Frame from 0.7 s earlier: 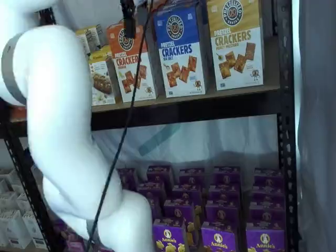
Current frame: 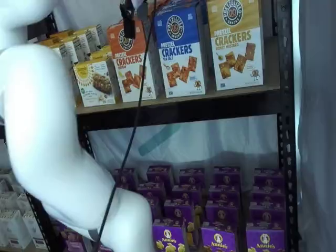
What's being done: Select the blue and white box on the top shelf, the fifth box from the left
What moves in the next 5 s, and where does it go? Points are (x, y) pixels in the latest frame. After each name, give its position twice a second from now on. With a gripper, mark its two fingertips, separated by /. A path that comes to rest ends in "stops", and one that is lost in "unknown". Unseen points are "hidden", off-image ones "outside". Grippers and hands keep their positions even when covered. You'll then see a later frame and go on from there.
black two-finger gripper: (130, 39)/(135, 35) (138, 30)/(143, 26) (145, 22)/(151, 18) (154, 24)/(160, 21) (163, 28)/(168, 25) (166, 32)/(171, 29) (166, 36)/(171, 33) (169, 35)/(174, 33) stops

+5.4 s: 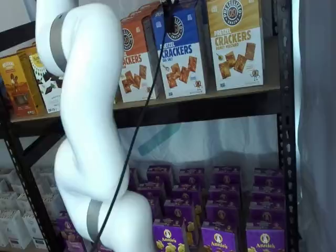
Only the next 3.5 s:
blue and white cracker box: (180, 51) (180, 52) (179, 52) (176, 53) (172, 54) (163, 64) (160, 75) (158, 85)
black two-finger gripper: (170, 33)/(173, 30) (169, 31)/(172, 29) (168, 31)/(172, 29) (164, 30)/(168, 28) (159, 30)/(163, 28) (149, 39)/(153, 36) (146, 50)/(151, 47) (144, 61)/(148, 57)

